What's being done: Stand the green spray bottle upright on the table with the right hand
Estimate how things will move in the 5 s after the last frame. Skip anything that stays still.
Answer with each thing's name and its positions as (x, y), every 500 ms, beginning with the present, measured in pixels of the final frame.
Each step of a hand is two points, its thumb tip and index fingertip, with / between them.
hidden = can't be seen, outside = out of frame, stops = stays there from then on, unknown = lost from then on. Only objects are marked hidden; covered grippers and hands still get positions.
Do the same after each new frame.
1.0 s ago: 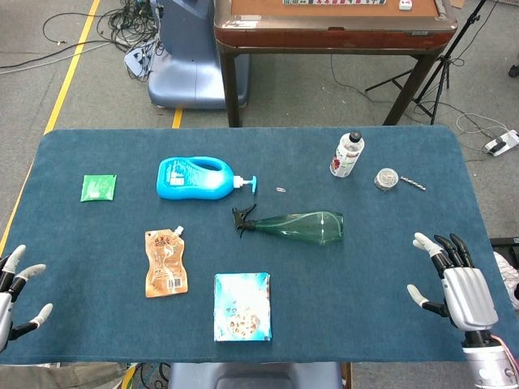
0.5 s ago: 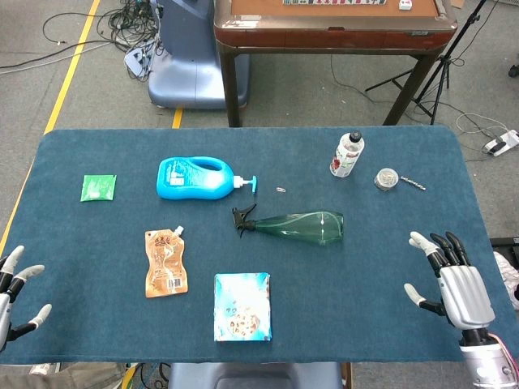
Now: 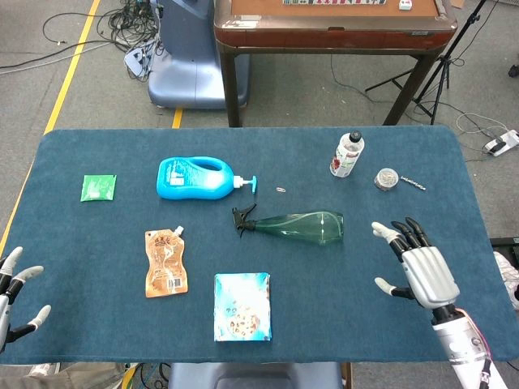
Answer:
green spray bottle: (293, 225) (293, 225) (293, 225) (298, 229) (305, 235) (332, 231) (332, 231) (332, 231) (331, 230) (318, 227) (296, 226)
left robot hand: (49, 307)/(20, 249) (43, 311)/(14, 253) (41, 313)/(11, 254) (37, 314)/(7, 257) (40, 314)/(10, 256) (44, 313)/(15, 255) (40, 315)/(8, 258) (35, 317)/(3, 260) stops
right robot hand: (376, 280)/(373, 224) (322, 261)/(306, 211) (298, 248)/(283, 202) (305, 250)/(288, 207) (313, 254)/(291, 216) (345, 250)/(315, 211) (324, 253)/(294, 211) (318, 251)/(295, 220) (316, 247)/(298, 219) (304, 245)/(290, 216) (286, 242)/(275, 214)

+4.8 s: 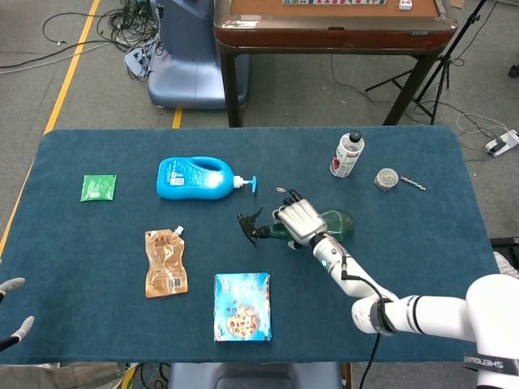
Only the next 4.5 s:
green spray bottle: (300, 226) (291, 225) (287, 220) (288, 217) (295, 219) (289, 222) stops
right robot hand: (289, 245)/(275, 216) (281, 239)/(274, 211) (286, 232)/(280, 207) (293, 228)/(287, 205) (297, 229)/(291, 207) (298, 235)/(287, 201) (300, 240)/(287, 198) (307, 243)/(293, 195) (335, 246)/(324, 192) (367, 251)/(358, 193)

